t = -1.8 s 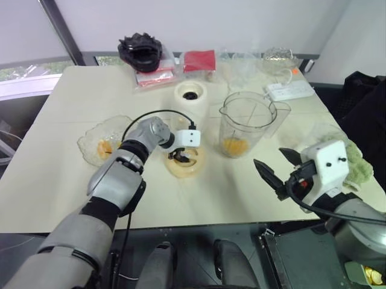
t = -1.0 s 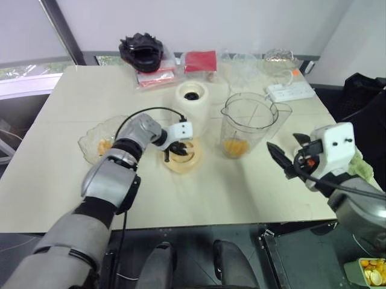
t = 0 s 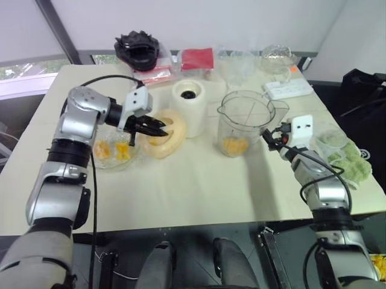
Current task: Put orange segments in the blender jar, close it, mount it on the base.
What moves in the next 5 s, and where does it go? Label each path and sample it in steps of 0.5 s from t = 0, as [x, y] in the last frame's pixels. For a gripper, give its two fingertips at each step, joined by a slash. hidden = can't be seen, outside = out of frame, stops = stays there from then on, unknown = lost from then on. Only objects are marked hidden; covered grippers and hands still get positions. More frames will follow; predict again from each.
yellow blender lid: [163, 134] [171, 114] [180, 95] [191, 86] [193, 104] [195, 122] [200, 134] [202, 135] [203, 132] stops
clear blender jar: [246, 125] [229, 129] [212, 132] [198, 139] [198, 141] [198, 143] [201, 146] stops
left gripper: [168, 134]/[166, 125] [176, 116]/[175, 105] [185, 97]/[183, 85] [196, 89]/[195, 76] [198, 107]/[199, 96] [200, 126]/[203, 115] [204, 138]/[208, 129] [208, 138]/[209, 128] [210, 133]/[209, 124] stops
right gripper: [263, 129]/[282, 123] [249, 130]/[264, 125] [235, 131]/[247, 127] [223, 134]/[231, 131] [222, 138]/[230, 134] [221, 141]/[230, 138] [223, 146]/[232, 142] [225, 148]/[233, 144] [226, 147]/[234, 143] stops

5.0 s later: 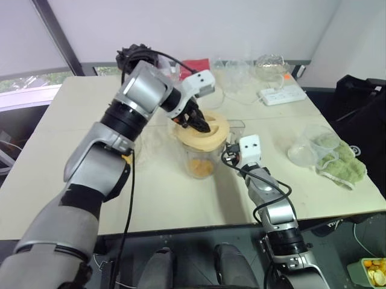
yellow blender lid: [202, 130] [201, 131] [204, 132] [206, 132] [206, 131] [206, 131] [206, 131] [196, 89] [186, 47] [178, 14] [179, 16]
clear blender jar: [203, 144] [202, 143] [204, 144] [206, 143] [206, 143] [206, 143] [206, 143] [197, 110] [189, 76] [182, 49] [182, 51]
left gripper: [210, 131]/[207, 124] [225, 80]/[219, 74] [195, 77]/[184, 66] [176, 87]/[164, 75] [172, 100]/[161, 88] [170, 113]/[159, 102] [168, 129]/[158, 119] [166, 140]/[155, 129] [164, 150]/[152, 139] [162, 159]/[149, 148] [161, 157]/[148, 146]
right gripper: [226, 144]/[234, 141] [226, 143]/[235, 139] [229, 145]/[239, 140] [230, 149]/[247, 140] [230, 147]/[249, 137] [229, 144]/[250, 133] [231, 139]/[248, 132] [224, 104]/[238, 98] [218, 69]/[228, 64] [212, 41]/[220, 37] [211, 46]/[218, 42]

